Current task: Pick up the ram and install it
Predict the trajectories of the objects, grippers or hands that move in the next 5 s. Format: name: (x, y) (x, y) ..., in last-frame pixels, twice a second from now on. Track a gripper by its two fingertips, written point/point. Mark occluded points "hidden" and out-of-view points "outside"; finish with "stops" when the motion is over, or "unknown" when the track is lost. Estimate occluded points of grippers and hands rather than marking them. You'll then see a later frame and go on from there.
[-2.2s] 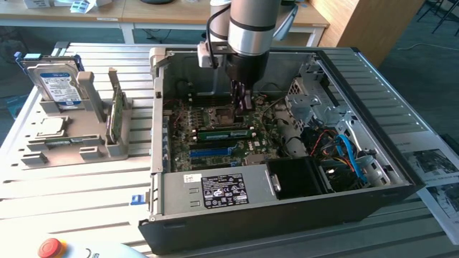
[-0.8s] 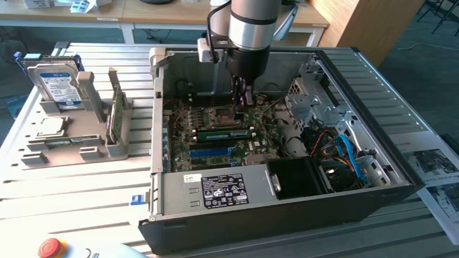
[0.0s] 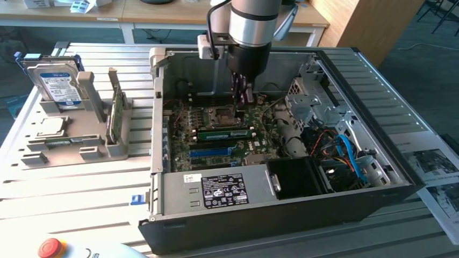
gripper: (237, 114)/(238, 117) (237, 113)/(238, 116) (238, 111)/(238, 114) (238, 110)/(239, 113) (238, 108)/(239, 111) (238, 107)/(239, 110) stops

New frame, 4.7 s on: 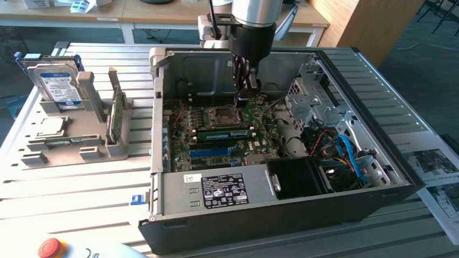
gripper: (239, 104)/(239, 107) (239, 105)/(239, 106) (239, 105)/(239, 106) (239, 105)/(239, 106) (241, 106)/(241, 106) (246, 107)/(246, 107) (251, 108)/(251, 108) (255, 109)/(255, 109) stops

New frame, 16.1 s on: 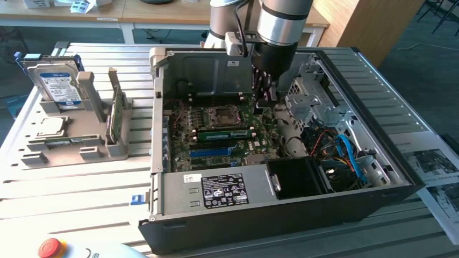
gripper: (256, 113)/(256, 113) (255, 114)/(255, 114) (254, 116)/(254, 116) (254, 118)/(254, 118) (253, 120)/(253, 120) (252, 121)/(253, 122) (252, 123)/(252, 123) stops

